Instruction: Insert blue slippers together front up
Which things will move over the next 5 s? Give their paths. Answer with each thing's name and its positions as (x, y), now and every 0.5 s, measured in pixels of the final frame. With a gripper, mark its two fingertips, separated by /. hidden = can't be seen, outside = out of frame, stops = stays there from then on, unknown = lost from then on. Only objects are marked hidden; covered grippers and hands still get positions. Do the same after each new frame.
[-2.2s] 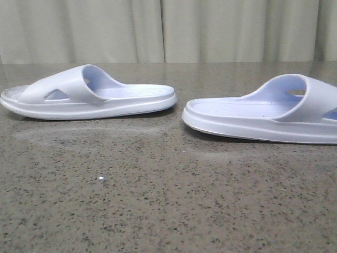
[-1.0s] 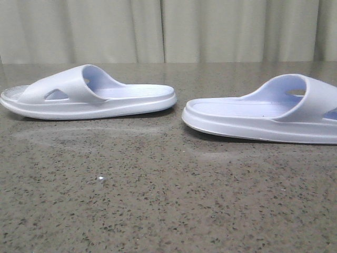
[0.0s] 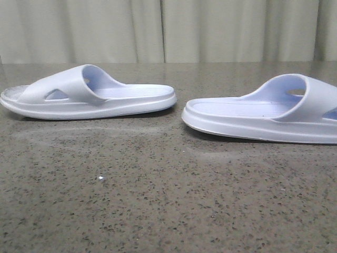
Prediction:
pale blue slipper: (88, 96) (88, 96) (88, 96) (88, 96) (88, 96) (88, 96) (89, 96) (90, 96) (94, 95) (99, 71) (110, 15)
left gripper: outside outside outside outside (12, 69)/(0, 103) (28, 67)/(0, 102) (32, 78)/(5, 108) (27, 90)/(13, 112) (27, 97)/(19, 111) (30, 61)/(20, 73) outside

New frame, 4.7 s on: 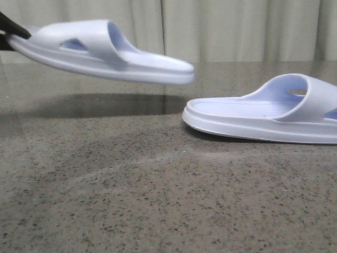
pale blue slipper: (100, 55) (114, 1) (116, 3) (118, 5) (121, 5) (125, 5) (130, 4) (133, 2) hidden hidden (237, 4)
pale blue slipper: (275, 113) (275, 113) (275, 113) (275, 113) (275, 113) (264, 110) (270, 84) hidden hidden hidden hidden

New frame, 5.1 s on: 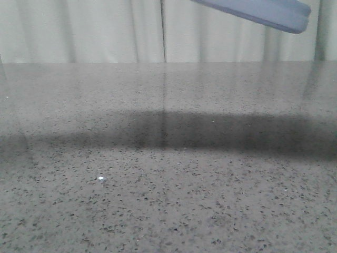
pale blue slipper: (237, 4) (174, 24) (158, 25) (180, 14) (197, 22) (183, 52) (168, 83) (166, 89) (164, 102) stops
pale blue slipper: hidden (235, 2) (240, 6) hidden hidden hidden (252, 69) (247, 72) (242, 78) stops
left gripper: outside outside outside outside outside outside (99, 45)/(87, 58) (99, 54)/(85, 69) (74, 57)/(40, 88) outside outside

